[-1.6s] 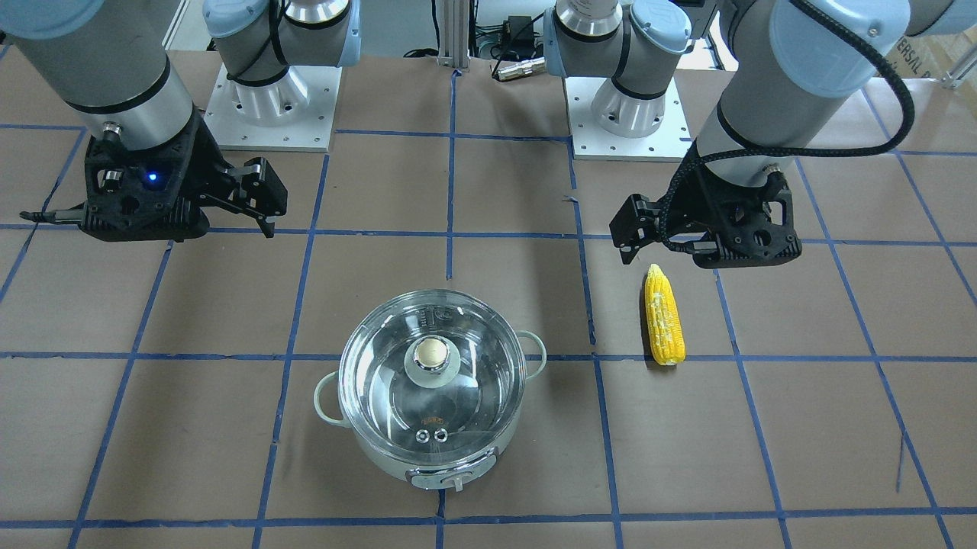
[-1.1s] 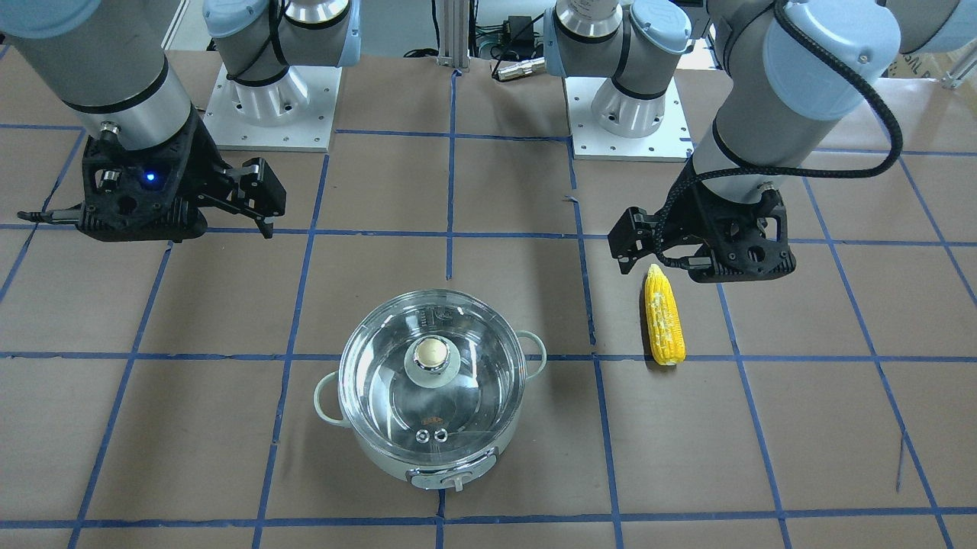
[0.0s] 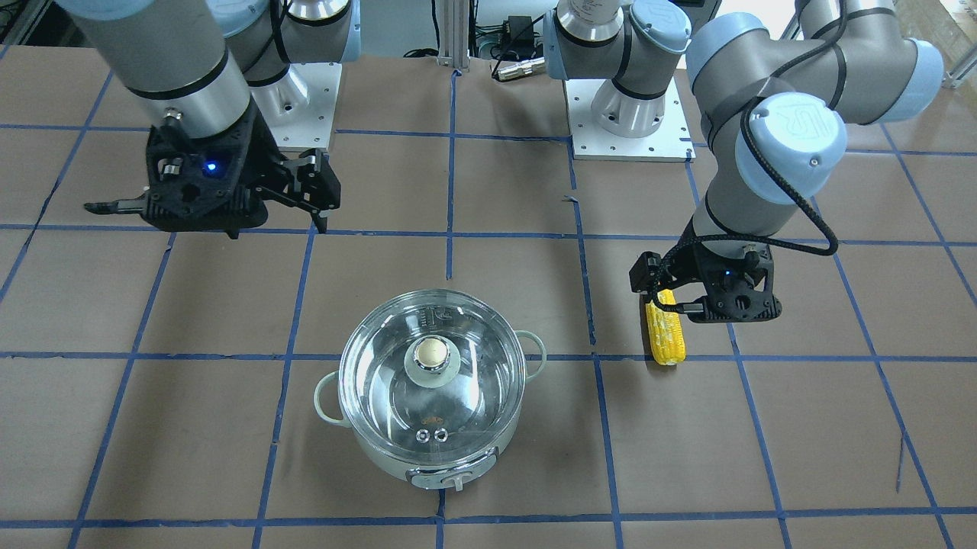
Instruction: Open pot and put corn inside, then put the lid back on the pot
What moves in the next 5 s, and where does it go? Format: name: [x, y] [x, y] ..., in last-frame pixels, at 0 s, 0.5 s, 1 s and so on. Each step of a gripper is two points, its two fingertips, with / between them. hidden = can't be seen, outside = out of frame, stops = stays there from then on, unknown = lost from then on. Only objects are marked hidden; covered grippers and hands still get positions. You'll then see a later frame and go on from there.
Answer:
glass pot lid with knob: [432, 372] [432, 372] [432, 372] [432, 372] [432, 372] [432, 372] [432, 372] [423, 368] [409, 363] [327, 367] [225, 376]
yellow corn cob: [664, 316] [664, 316] [664, 316] [664, 316] [666, 314] [680, 306] [695, 298] [710, 283] [726, 263] [694, 263] [613, 282]
robot's left gripper: [712, 289]/[647, 292] [703, 313]/[644, 311] [697, 313]/[642, 309] [691, 324]/[637, 319] [684, 330]/[634, 325] [670, 331]/[650, 329] [692, 320]/[685, 319] [743, 300]/[735, 301] [752, 279]/[743, 280] [732, 280]/[724, 281] [617, 311]/[609, 313]
robot's right gripper: [321, 230]/[241, 235] [403, 256]/[329, 256] [442, 317]/[368, 318] [460, 374]/[389, 374] [469, 374]/[400, 373] [463, 355]/[399, 354] [458, 356]/[402, 355] [451, 357]/[414, 356] [446, 347]/[408, 346] [340, 341]/[297, 342] [220, 358]/[176, 361]

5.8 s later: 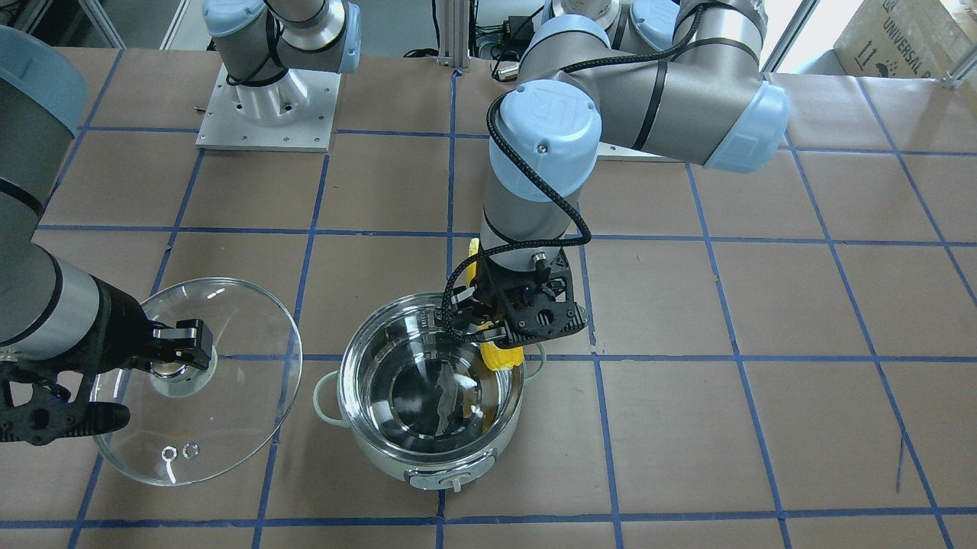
glass pot lid with knob: [195, 381] [195, 381] [195, 380] [195, 380] [195, 380] [226, 375] [318, 361] [380, 355] [399, 362] [417, 369] [430, 374]
yellow corn cob: [492, 305] [476, 330] [460, 354] [445, 379] [445, 384] stops
robot's left gripper: [507, 325]/[499, 327] [465, 357]/[457, 359] [454, 375]/[446, 377] [458, 382]/[448, 384] [481, 372]/[424, 387] [553, 388]/[482, 396] [668, 344]/[597, 344] [722, 284]/[653, 288] [741, 260]/[669, 263] stops
robot's right gripper: [206, 360]/[163, 364] [205, 359]/[161, 363] [204, 358]/[161, 362] [204, 358]/[160, 362] [205, 358]/[161, 361] [211, 354]/[166, 358] [314, 333]/[270, 333] [418, 335]/[377, 333] [440, 360]/[402, 359] [452, 356]/[414, 355] [448, 359]/[411, 357]

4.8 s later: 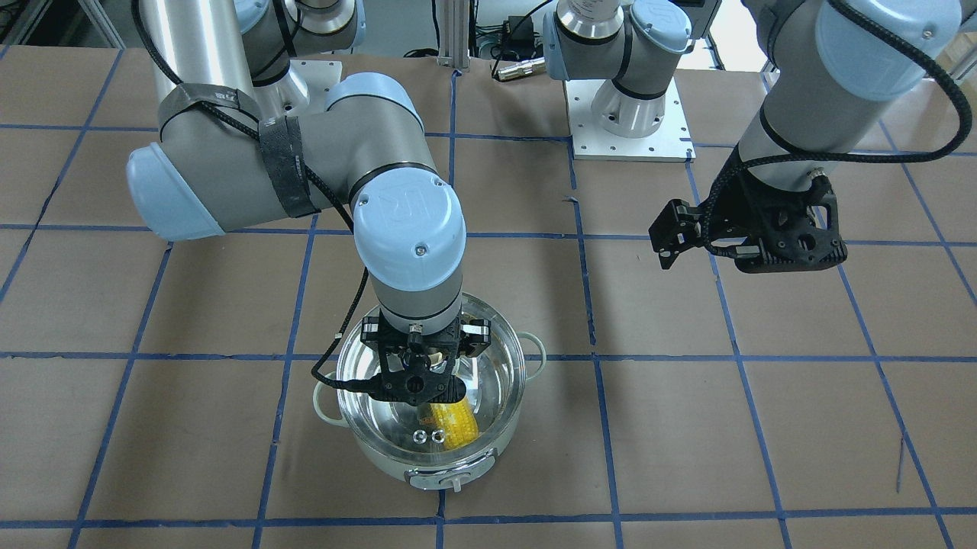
robot's left gripper: [736, 259]/[665, 263] [735, 260]/[665, 264] [734, 262]/[664, 266] [734, 264]/[664, 268] [735, 264]/[665, 268] [735, 264]/[665, 268] [734, 264]/[664, 268] [733, 264]/[664, 268] [733, 265]/[663, 269] [733, 264]/[664, 268] [731, 227]/[661, 231]
robot's right gripper: [449, 358]/[412, 357] [450, 359]/[413, 357] [451, 358]/[414, 356] [453, 356]/[415, 354] [452, 355]/[415, 353] [451, 355]/[415, 354] [452, 358]/[414, 357] [452, 357]/[411, 355] [465, 359]/[396, 356] [437, 380]/[362, 379] [306, 281]/[221, 291]

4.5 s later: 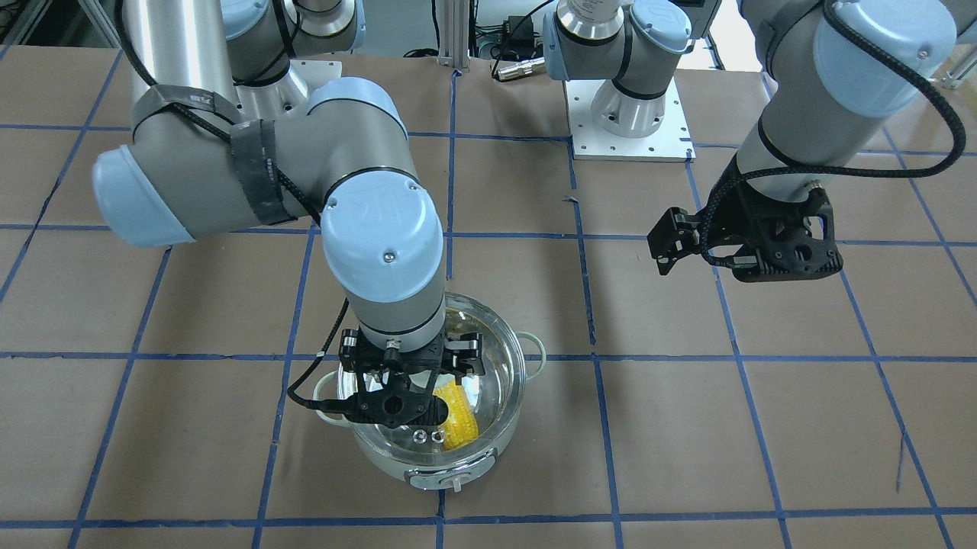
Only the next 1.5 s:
robot's left gripper: [734, 263]/[664, 267] [730, 222]/[660, 227] [723, 208]/[653, 212] [703, 216]/[631, 217]
robot's right gripper: [430, 377]/[355, 377] [299, 270]/[214, 281] [289, 211]/[208, 223] [282, 214]/[202, 225]

